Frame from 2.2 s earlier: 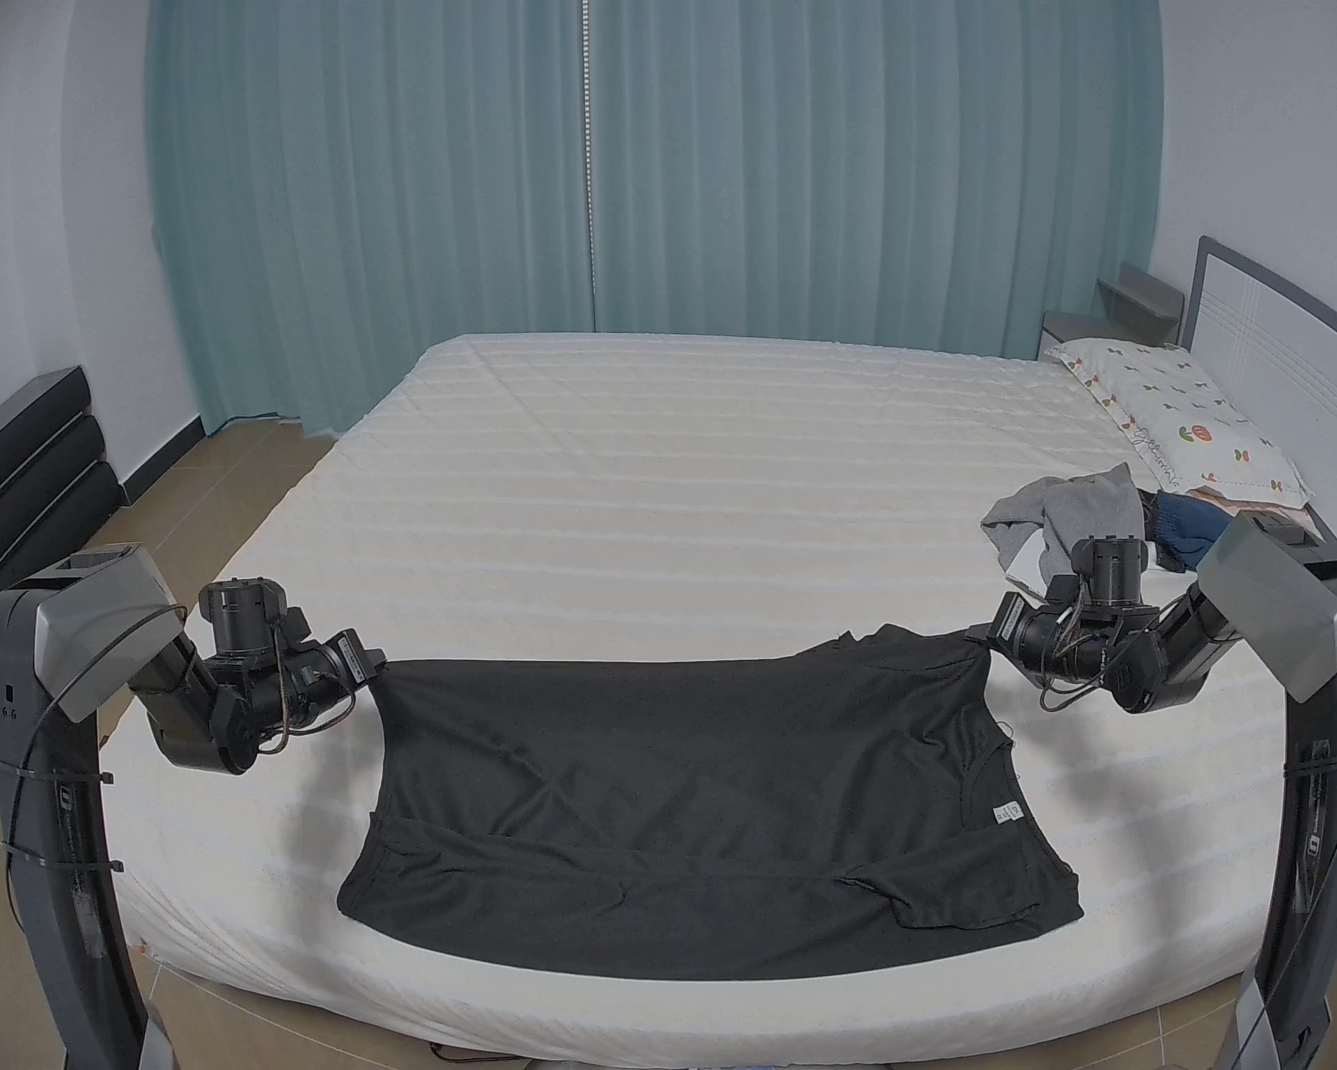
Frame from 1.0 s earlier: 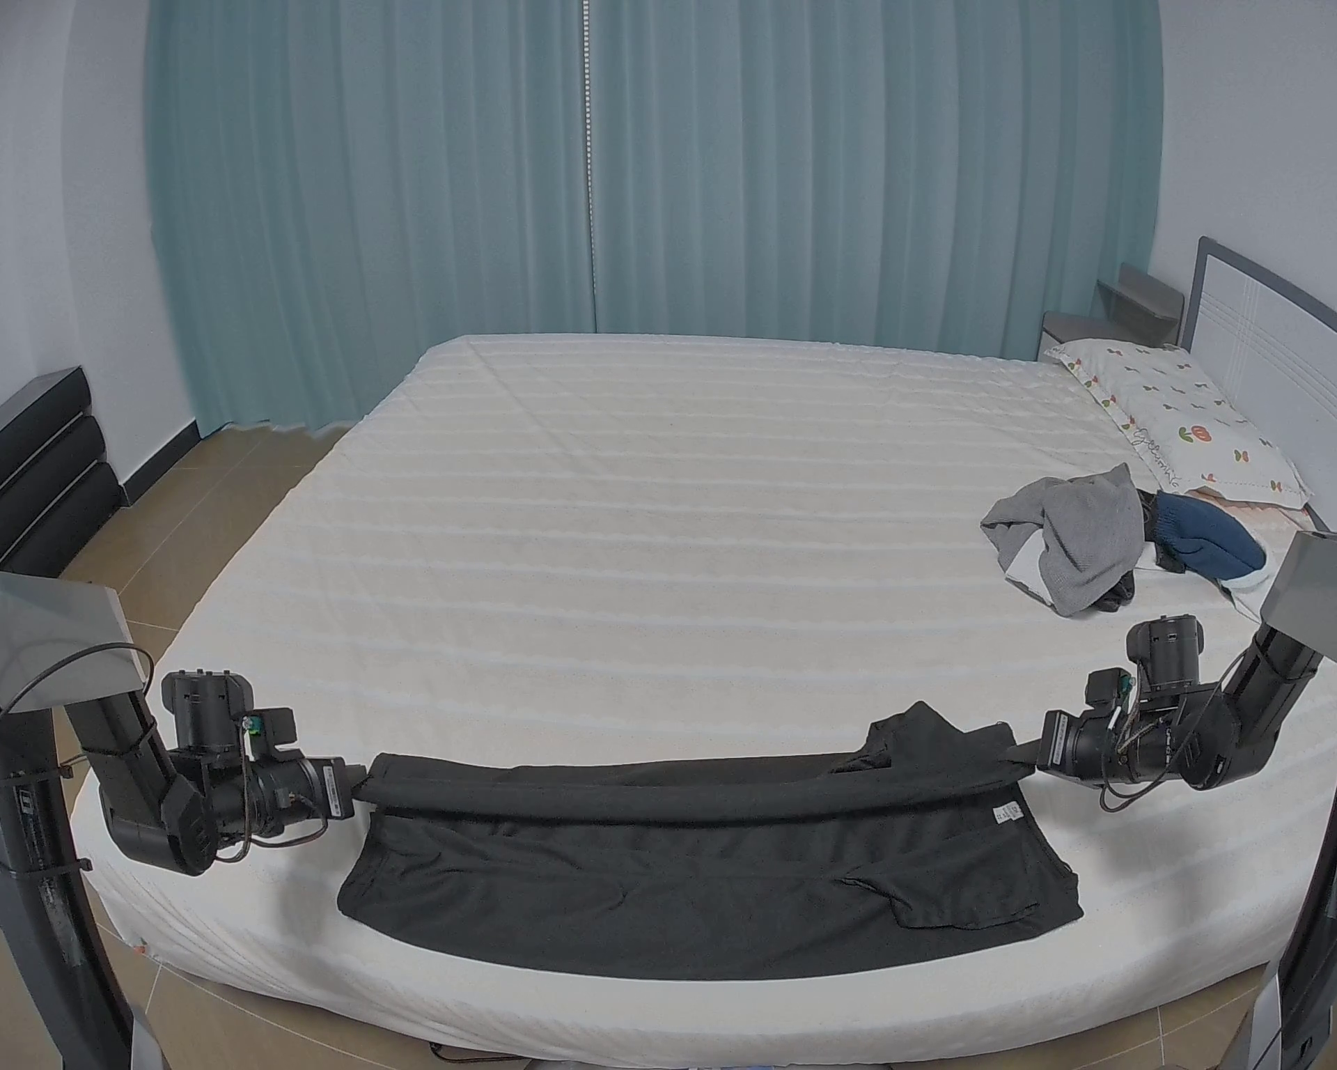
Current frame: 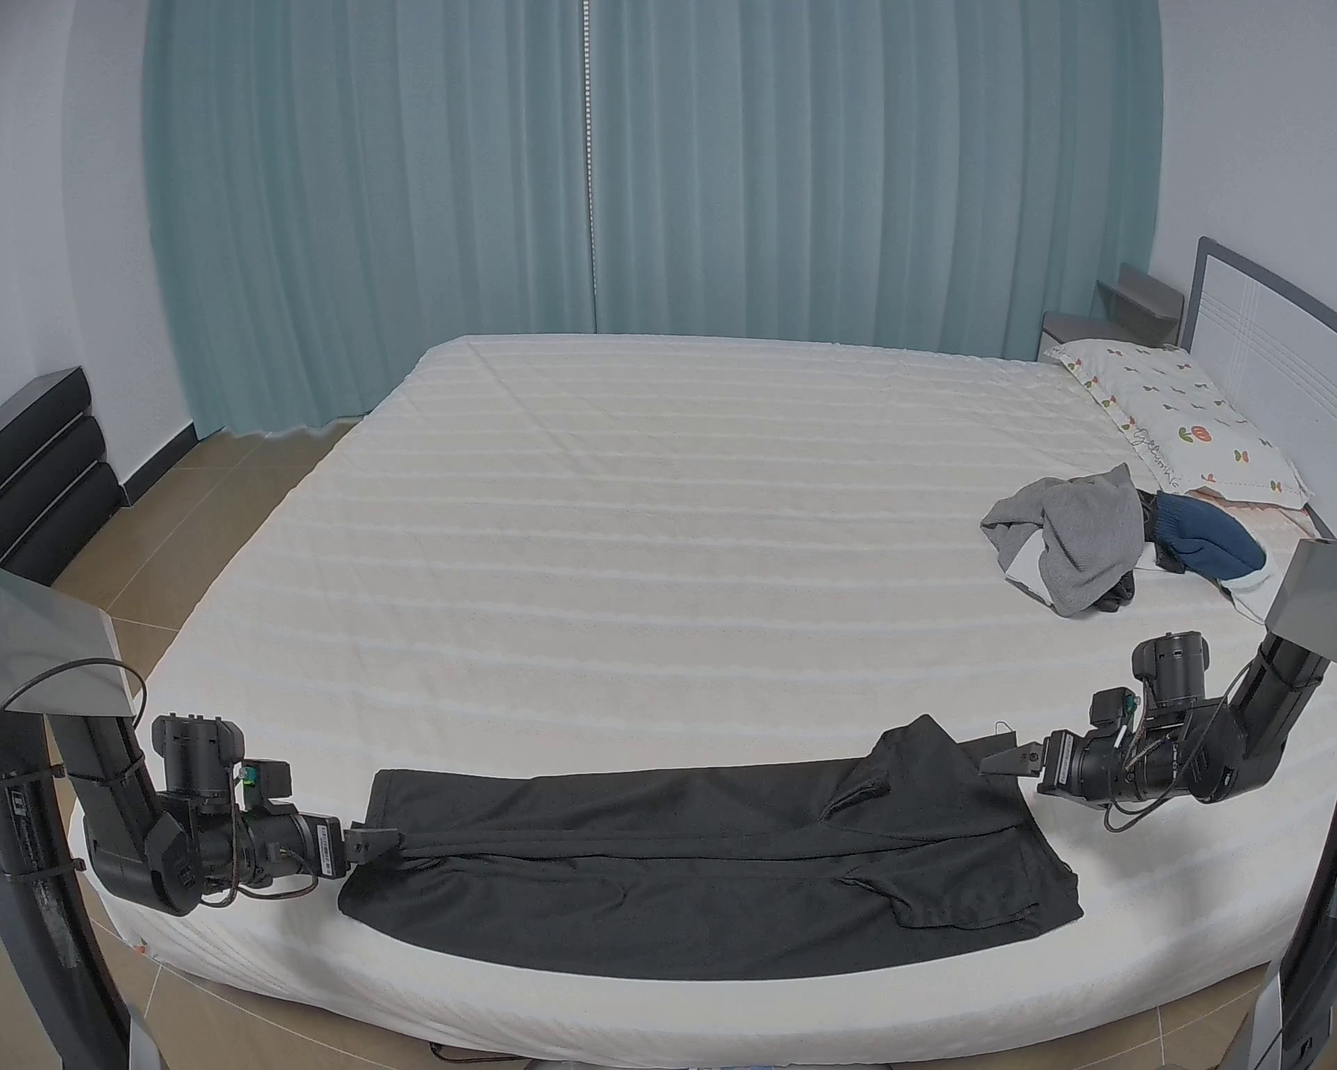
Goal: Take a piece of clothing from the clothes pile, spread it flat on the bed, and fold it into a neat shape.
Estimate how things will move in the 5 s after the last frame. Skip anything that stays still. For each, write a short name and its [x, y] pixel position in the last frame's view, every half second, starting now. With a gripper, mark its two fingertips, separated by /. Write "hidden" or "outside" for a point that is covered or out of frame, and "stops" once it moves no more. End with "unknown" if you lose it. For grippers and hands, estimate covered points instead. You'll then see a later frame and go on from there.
robot's left gripper: [316, 821]/[391, 829] [324, 769]/[388, 740] [366, 773]/[428, 734] [392, 772]/[403, 765] [368, 742]/[371, 739] [364, 744]/[367, 741] [365, 747]/[368, 744] [363, 751]/[370, 744] [333, 788]/[380, 729] [333, 838]/[386, 778] [361, 813]/[393, 779]
robot's right gripper: [987, 755]/[1042, 779] [990, 708]/[1034, 756] [989, 713]/[1033, 762] [992, 717]/[1035, 767] [989, 705]/[1028, 762] [980, 695]/[1019, 751] [997, 722]/[999, 725] [998, 711]/[1004, 721] [998, 680]/[1034, 741] [995, 660]/[1033, 731] [1002, 668]/[1038, 744]

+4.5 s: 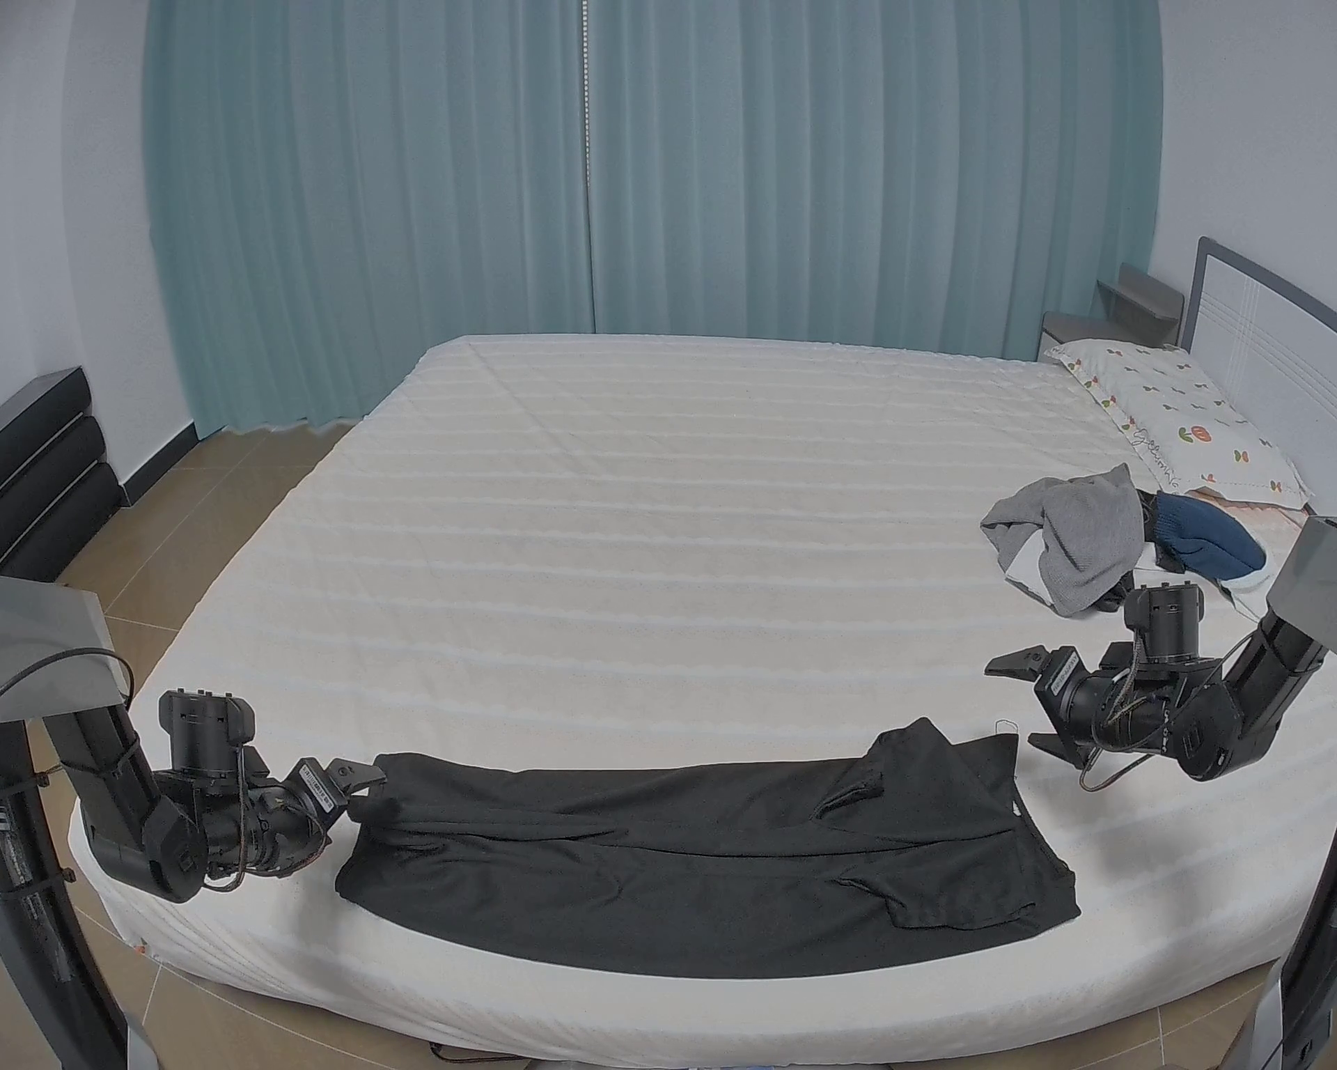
black T-shirt: [710, 857] [710, 857] [709, 856] [707, 855] [706, 855] [705, 853] [702, 846] [700, 840] [701, 835] [702, 831] [708, 853]
robot's left gripper: [333, 838]/[386, 778] [361, 813]/[393, 779] [358, 753]/[361, 749] [368, 717]/[372, 713] [369, 717]/[373, 713] [368, 715]/[372, 711] [367, 708]/[370, 705] [366, 647]/[370, 643] [364, 627]/[368, 623] [353, 682]/[357, 679] [349, 771]/[354, 770]
robot's right gripper: [995, 660]/[1033, 731] [1002, 668]/[1038, 744] [957, 712]/[1007, 784] [925, 753]/[982, 823] [921, 761]/[973, 834] [933, 767]/[963, 809] [960, 766]/[963, 771] [973, 652]/[975, 657] [964, 619]/[966, 624] [981, 691]/[984, 695] [974, 789]/[978, 792]

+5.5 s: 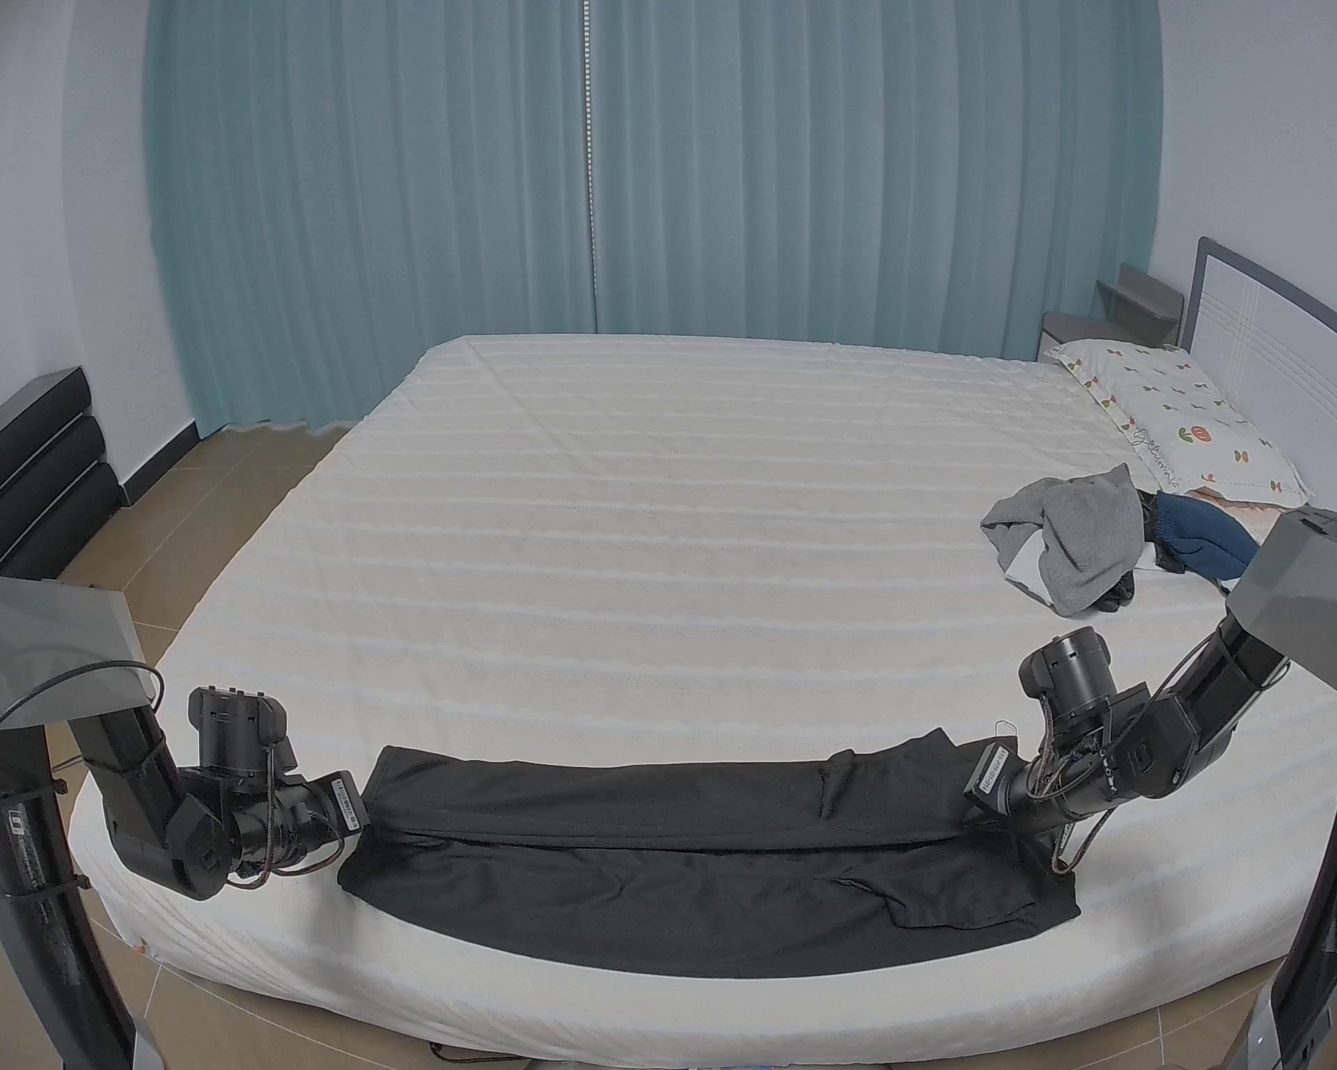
robot's left gripper: [354, 809]/[359, 807] [347, 822]/[386, 809] [316, 792]/[391, 761] [351, 742]/[413, 688] [372, 756]/[432, 702] [400, 743]/[403, 740] [383, 737]/[386, 733] [378, 740]/[381, 736] [379, 741]/[382, 737] [352, 766]/[401, 703] [332, 794]/[382, 727]
robot's right gripper: [975, 809]/[979, 812] [960, 809]/[993, 832] [971, 733]/[1036, 791] [984, 690]/[1040, 754] [991, 700]/[1040, 763] [990, 706]/[1038, 769] [983, 694]/[1028, 755] [990, 721]/[1000, 733] [999, 714]/[1001, 718] [986, 682]/[1026, 746] [1002, 664]/[1044, 732]

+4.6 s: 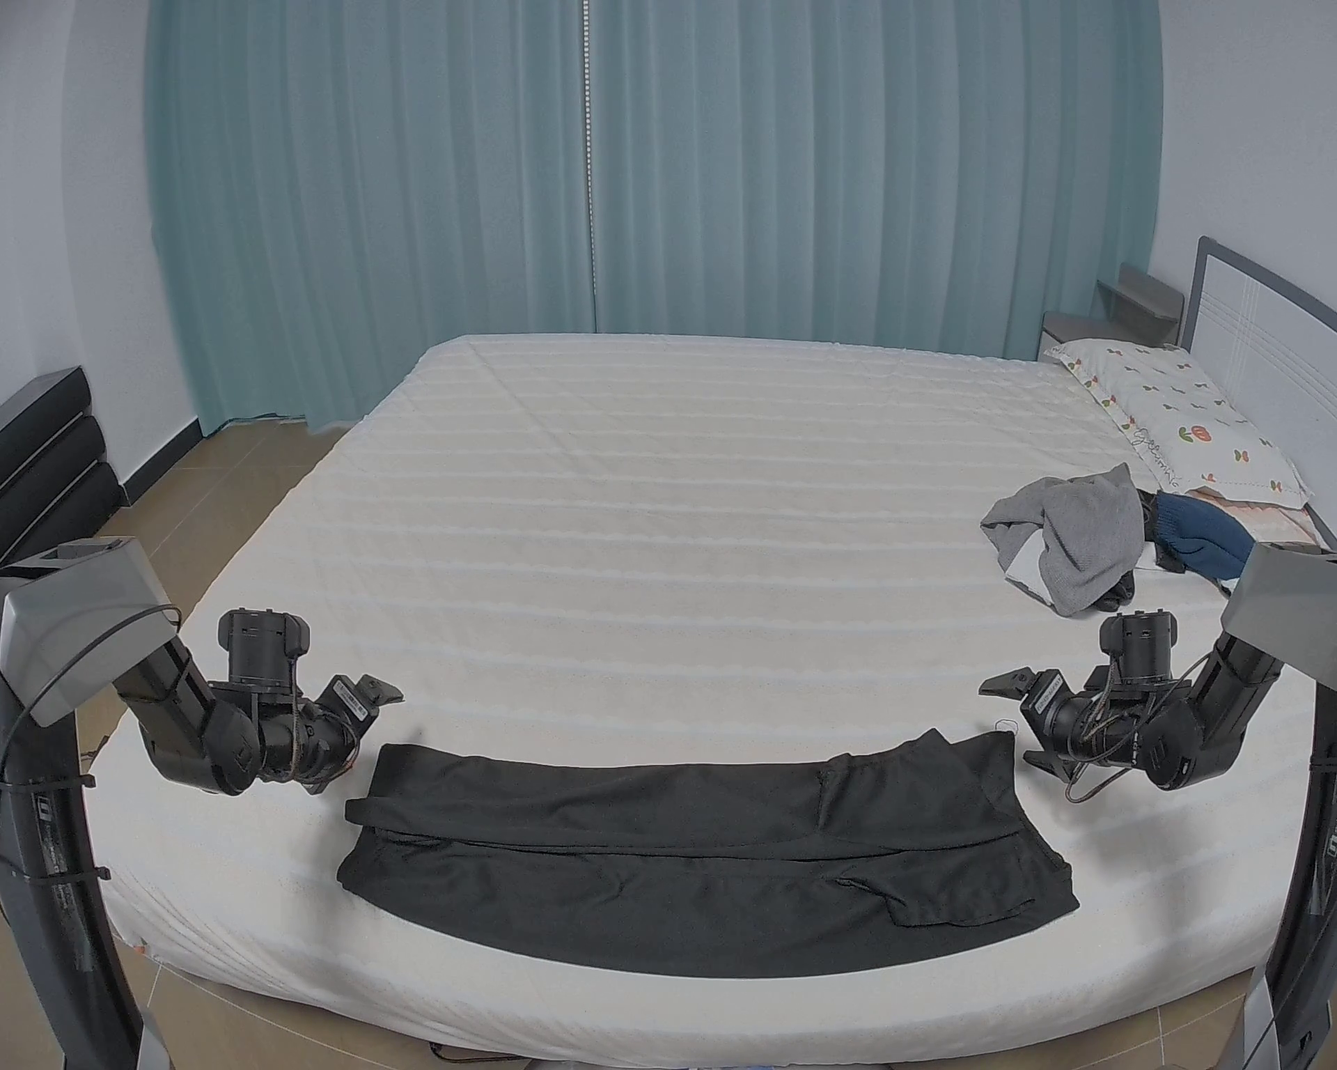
black T-shirt: [708, 855] [708, 836] [706, 792] stops
robot's left gripper: [345, 759]/[394, 693] [330, 800]/[380, 733] [350, 831]/[404, 769] [373, 819]/[406, 789] [374, 846]/[378, 843] [338, 861]/[391, 821] [329, 792]/[393, 748] [403, 788]/[474, 752] [408, 778]/[470, 729] [358, 769]/[414, 715] [356, 781]/[414, 726]
robot's right gripper: [990, 681]/[1030, 745] [1005, 672]/[1047, 741] [1006, 709]/[1046, 779] [1007, 709]/[1047, 780] [1009, 711]/[1049, 782] [1009, 711]/[1050, 781] [1010, 708]/[1050, 779] [1009, 710]/[1049, 780] [1009, 712]/[1049, 783] [1005, 720]/[1046, 790] [1003, 723]/[1044, 792]

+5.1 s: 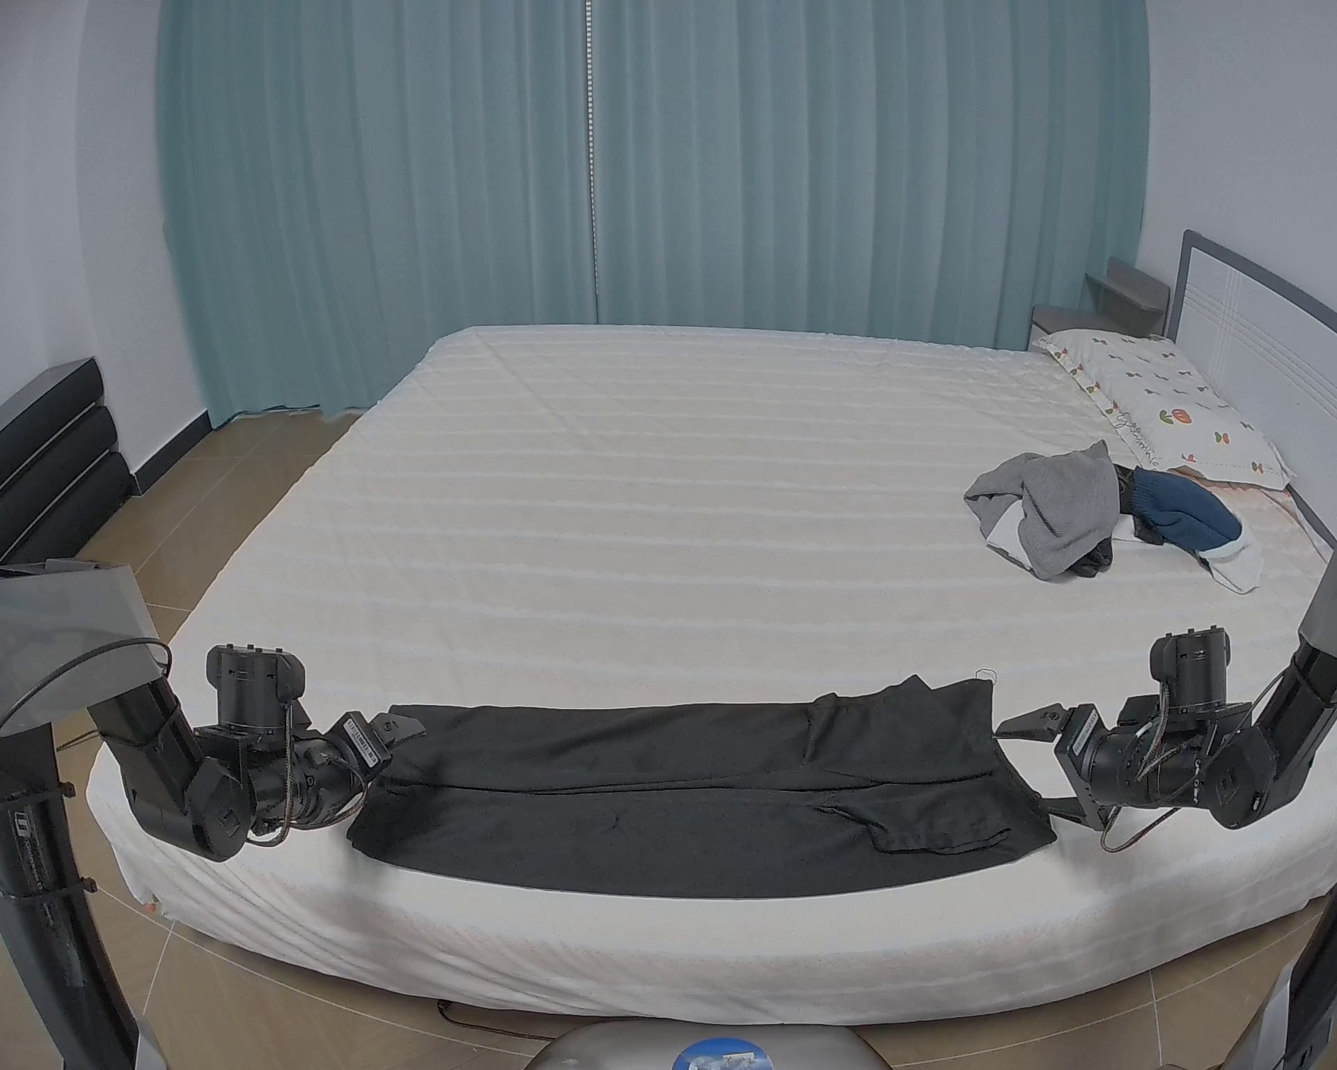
robot's left gripper: [359, 784]/[418, 729] [385, 751]/[389, 748] [376, 750]/[380, 747] [344, 758]/[397, 712] [363, 712]/[415, 660] [379, 720]/[431, 671] [392, 691]/[394, 688] [384, 689]/[386, 686] [366, 712]/[403, 647] [360, 706]/[393, 638] [360, 705]/[394, 637]
robot's right gripper: [1003, 724]/[1044, 793] [991, 733]/[1034, 801] [993, 732]/[1036, 800] [994, 733]/[1037, 801] [995, 729]/[1037, 797] [992, 730]/[1034, 798] [992, 730]/[1035, 798] [991, 735]/[1033, 802] [964, 746]/[1012, 813] [917, 761]/[964, 835] [913, 769]/[960, 841]

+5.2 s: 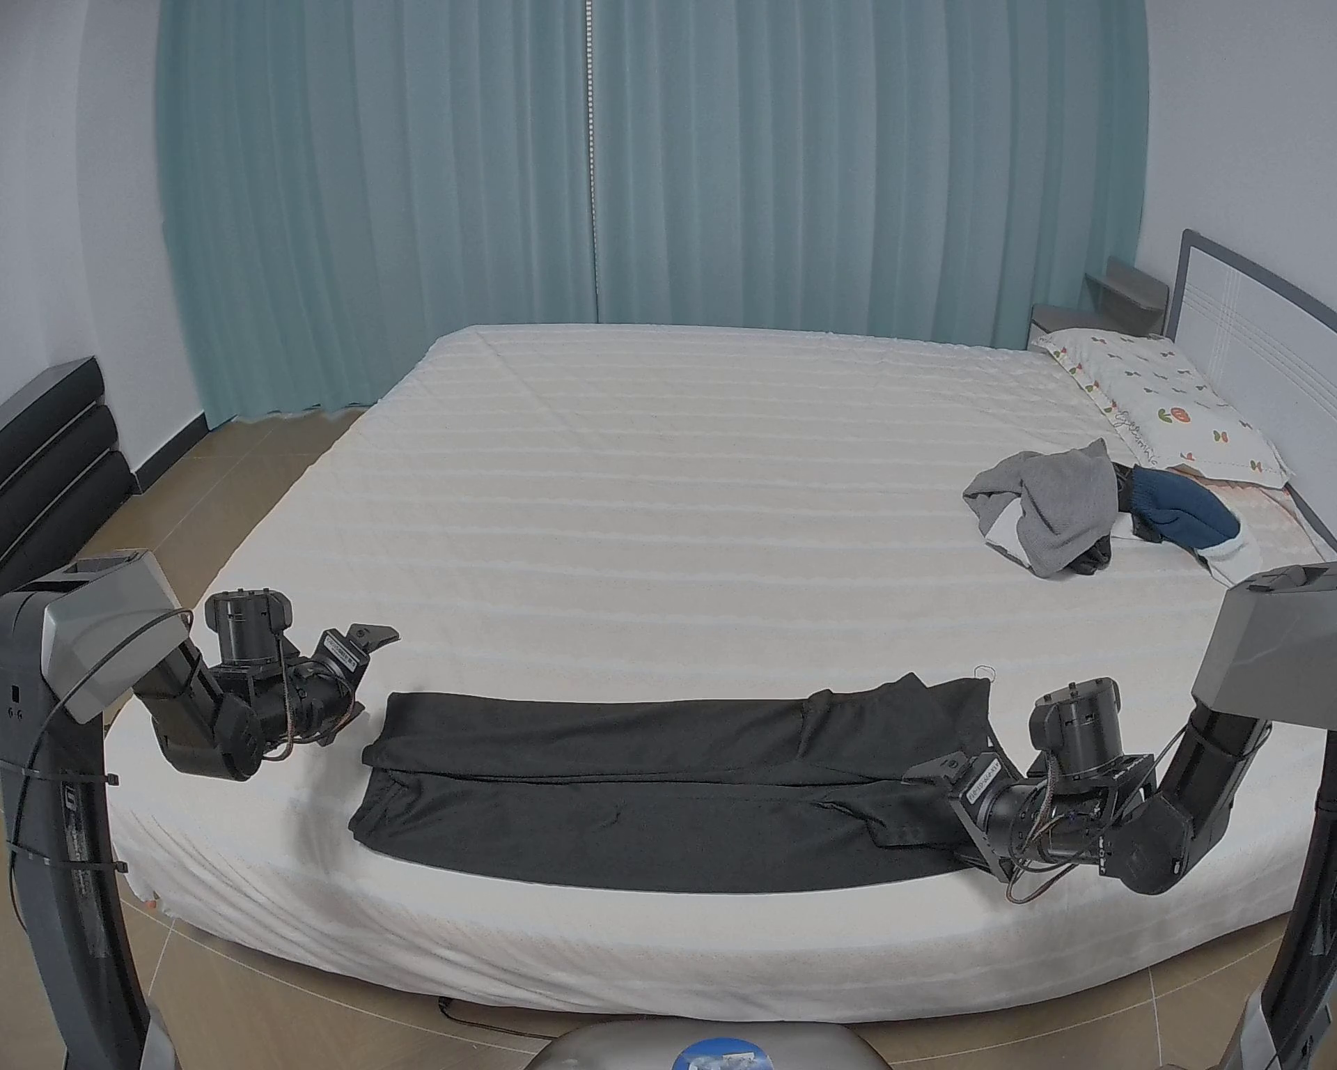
black T-shirt: [700, 788] [700, 788] [700, 788] [700, 788] [700, 788] [700, 788] [700, 788] [711, 803] [722, 817] stops
robot's left gripper: [360, 705]/[394, 637] [360, 705]/[394, 637] [360, 705]/[394, 637] [361, 706]/[394, 638] [360, 710]/[394, 642] [356, 710]/[390, 642] [349, 701]/[380, 630] [346, 700]/[375, 627] [353, 707]/[388, 638] [391, 764]/[448, 722] [394, 781]/[457, 745]
robot's right gripper: [912, 768]/[959, 840] [911, 775]/[959, 846] [939, 810]/[942, 814] [940, 826]/[943, 830] [924, 787]/[975, 854] [958, 724]/[1000, 802] [955, 741]/[993, 816] [975, 722]/[1009, 800] stops

